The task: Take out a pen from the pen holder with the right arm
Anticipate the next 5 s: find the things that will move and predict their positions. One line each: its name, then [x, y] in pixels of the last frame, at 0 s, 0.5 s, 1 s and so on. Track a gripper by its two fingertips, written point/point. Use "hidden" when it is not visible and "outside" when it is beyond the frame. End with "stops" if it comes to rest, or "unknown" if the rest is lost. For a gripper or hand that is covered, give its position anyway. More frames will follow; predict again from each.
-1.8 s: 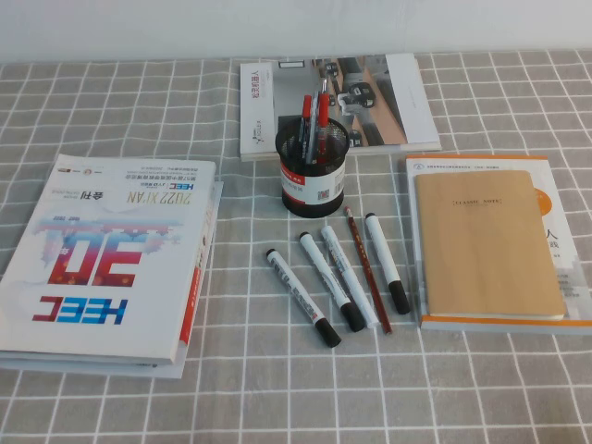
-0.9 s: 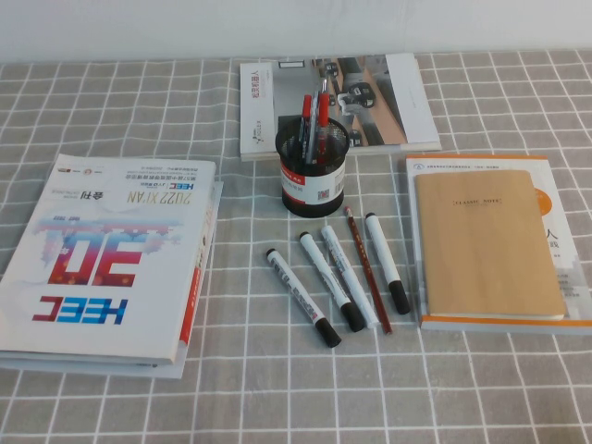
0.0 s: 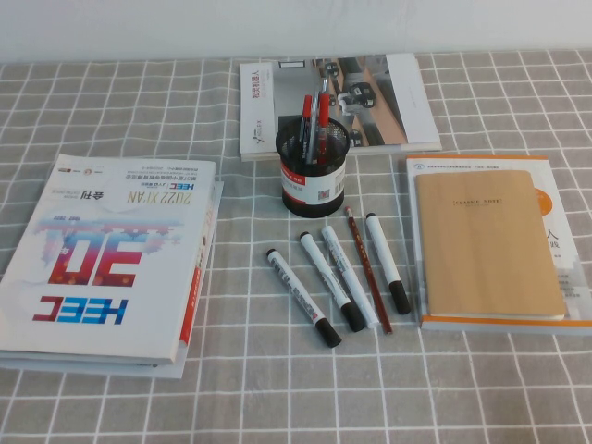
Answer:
black robot gripper: outside outside outside [426, 220]/[426, 188] [323, 135]/[334, 105] [298, 91]/[316, 67] [295, 92]/[315, 69] [293, 93]/[314, 72] [291, 93]/[313, 72] [290, 90]/[313, 70] [289, 87]/[312, 68]

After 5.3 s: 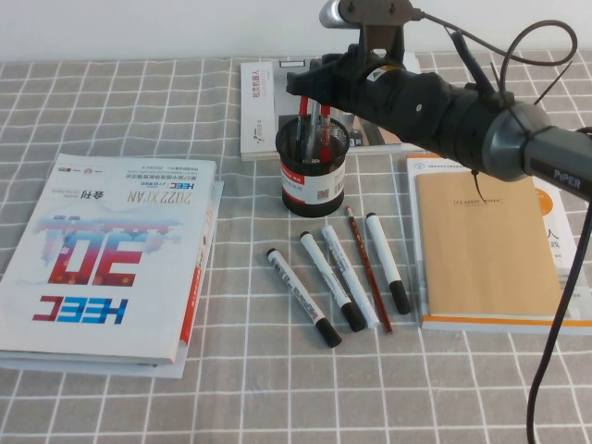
red pen: [326, 132] [325, 133] [325, 136] [327, 140] [329, 140] [331, 140] [329, 142] [329, 132] [345, 118] [368, 115] [337, 263]
black robot gripper: [289, 85]/[312, 67] [287, 89]/[310, 68] [288, 92]/[311, 72] [294, 95]/[316, 76] [302, 91]/[321, 73] [308, 89]/[326, 71] [305, 92]/[327, 77] [305, 76]/[327, 61] [318, 50]/[335, 36] [334, 37]/[343, 25] [294, 199]/[276, 186]

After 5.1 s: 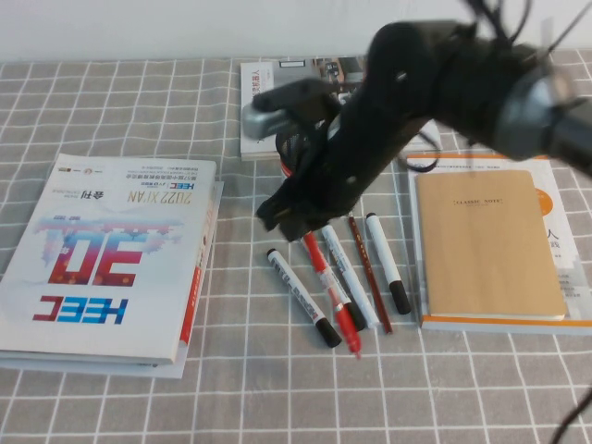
red pen: [331, 292] [314, 297] [297, 301] [283, 304] stops
black robot gripper: [286, 231]/[263, 218] [267, 240]/[245, 225] [248, 249]/[227, 232] [236, 246]/[217, 228] [253, 194]/[237, 182] [508, 354]/[495, 298] outside outside outside outside outside

